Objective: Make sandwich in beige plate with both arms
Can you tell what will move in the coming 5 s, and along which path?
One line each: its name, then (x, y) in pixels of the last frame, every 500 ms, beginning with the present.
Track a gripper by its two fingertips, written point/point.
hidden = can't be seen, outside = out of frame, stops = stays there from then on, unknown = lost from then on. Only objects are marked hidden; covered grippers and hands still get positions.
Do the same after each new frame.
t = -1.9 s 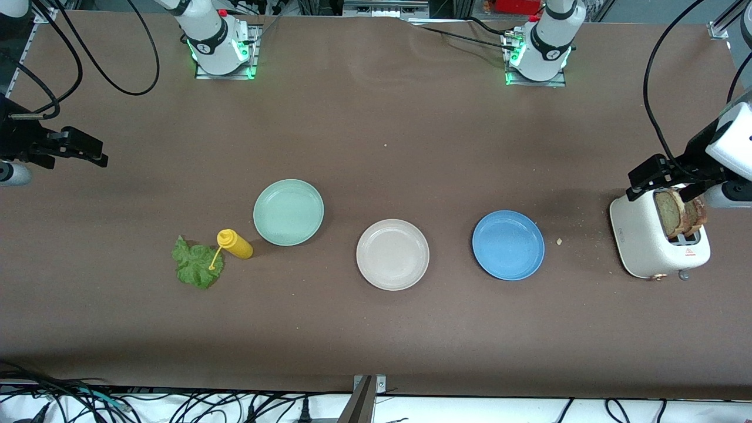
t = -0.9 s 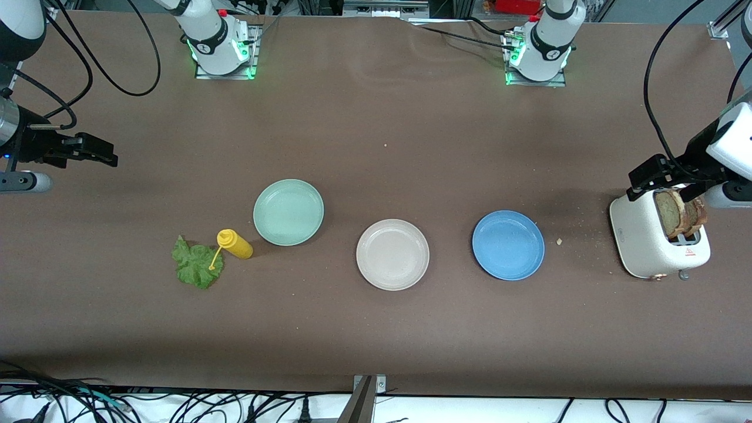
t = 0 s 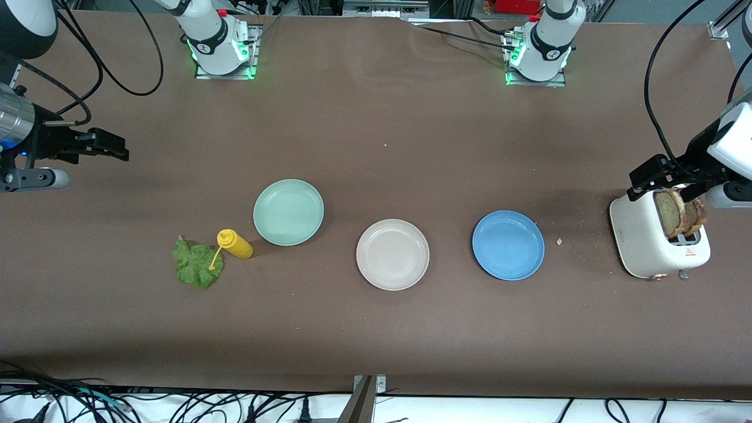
robot's right gripper: (78, 159)/(124, 156) (77, 160)/(123, 158) (70, 161)/(116, 159) (71, 161)/(117, 159) (71, 162)/(118, 160) (71, 162)/(117, 160) (66, 173)/(113, 171) (66, 173)/(113, 171) (66, 174)/(113, 172) (67, 175)/(115, 173) (80, 171)/(126, 168)

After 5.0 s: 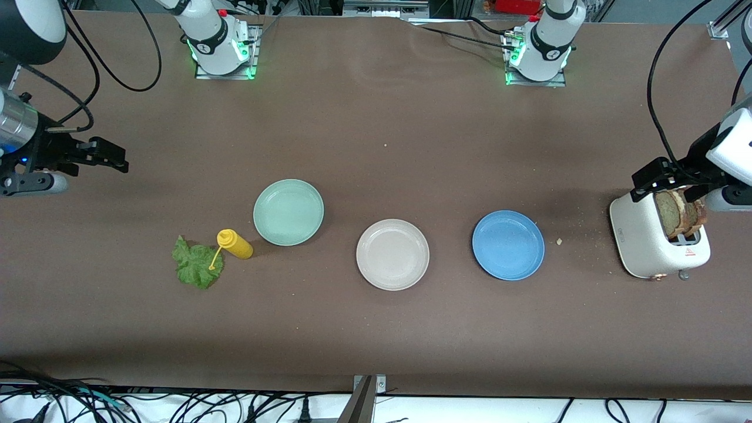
robot's left gripper: (634, 196)/(684, 197) (635, 191)/(685, 191) (633, 189)/(683, 188) (628, 189)/(677, 189) (645, 188)/(693, 186) (701, 181)/(749, 179) (677, 208)/(715, 204) (674, 207)/(705, 204) (669, 206)/(698, 203) (667, 207)/(694, 204) (664, 205)/(689, 203)

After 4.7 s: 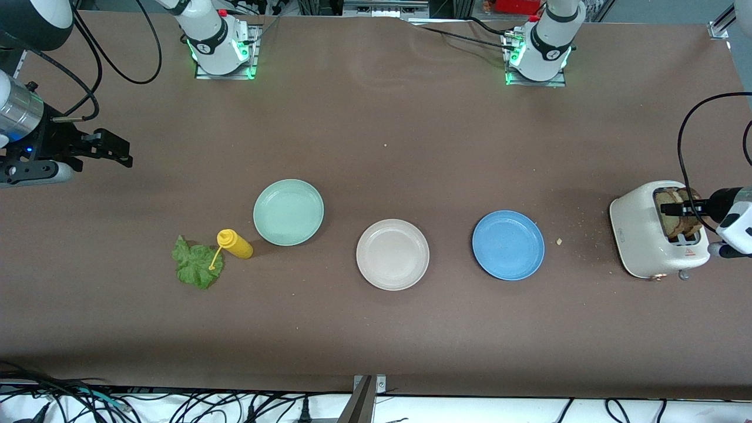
slice of brown bread: (670, 215) (672, 216) (676, 216) (689, 217) (606, 225) (488, 234) (418, 241) (384, 244) (386, 245) (391, 246) (397, 246)
robot's left gripper: (664, 208)/(691, 205) (670, 203)/(688, 202) (683, 206)/(688, 205) (718, 196)/(722, 195) (599, 193)/(602, 193) (475, 213)/(478, 212) (403, 232)/(405, 231) (385, 229)/(387, 229) (385, 231)/(387, 230) (386, 231)/(406, 223) (404, 222)/(431, 212)

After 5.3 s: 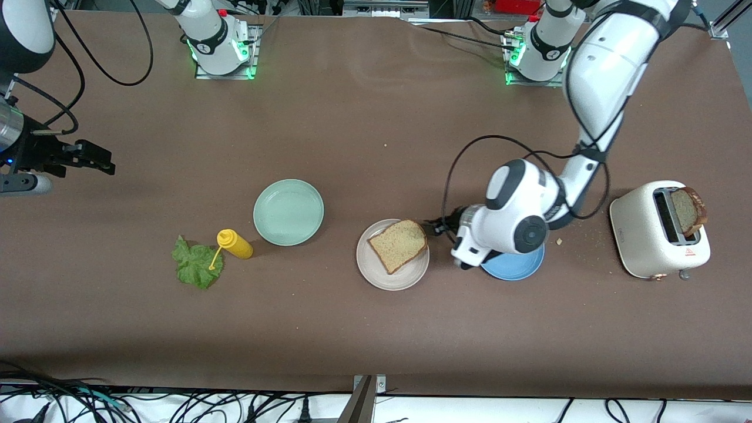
yellow mustard bottle: (235, 244) (235, 244) (235, 244) (235, 244) (235, 244) (235, 244) (235, 244) (235, 245) (233, 248) (229, 249) (262, 242)
robot's left gripper: (427, 223)/(455, 212) (509, 239)/(542, 226) (567, 238)/(606, 227) (589, 230)/(631, 224) stops
robot's right gripper: (65, 173)/(111, 171) (86, 185)/(130, 173) (143, 215)/(171, 188) (174, 248)/(184, 213) (190, 258)/(193, 224) (217, 258)/(216, 225) (229, 259)/(228, 228) (238, 261)/(238, 232) (245, 253)/(245, 244) (233, 251)/(233, 245) (251, 239)/(252, 233)

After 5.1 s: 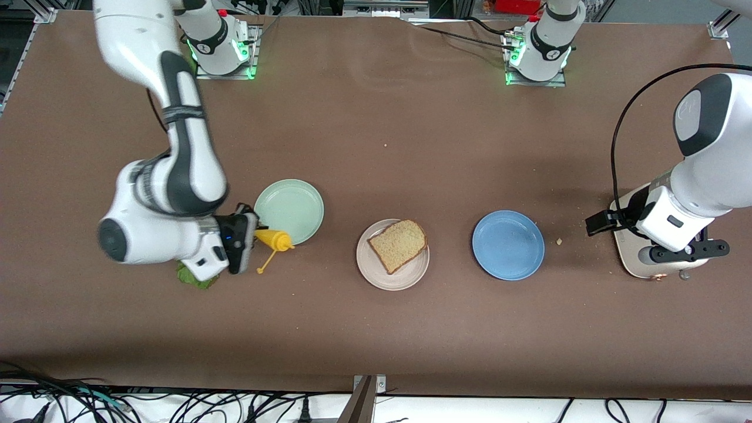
yellow mustard bottle: (273, 240) (322, 221) (336, 209) (338, 212) (339, 213) (327, 217) (311, 229) (262, 238) (240, 240) (230, 241) (232, 243)
robot's right gripper: (261, 234)/(263, 228) (300, 211)/(302, 206) (326, 208)/(328, 203) (327, 213)/(328, 208) (328, 213)/(330, 209) (322, 218)/(324, 213) (295, 221)/(297, 215) (246, 236)/(247, 229) (238, 242)/(237, 237) (235, 244)/(234, 239) (242, 246)/(240, 241)

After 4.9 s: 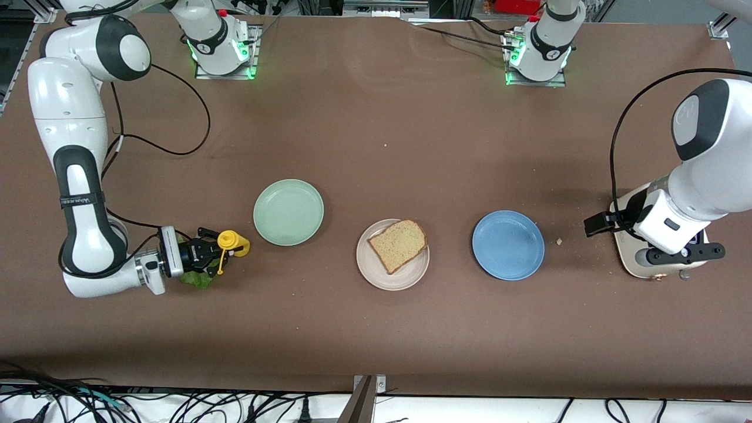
green lettuce leaf: (197, 263) (197, 263) (197, 263) (197, 263) (197, 263) (197, 263) (197, 263) (197, 263) (194, 258) (194, 248) (181, 224)
robot's right gripper: (242, 246)/(241, 241) (239, 246)/(238, 241) (244, 247)/(242, 239) (244, 256)/(238, 232) (220, 268)/(214, 238) (178, 279)/(170, 249) (192, 287)/(185, 258) (192, 282)/(187, 253) (185, 272)/(182, 245) (187, 260)/(186, 251) (178, 236)/(178, 232)

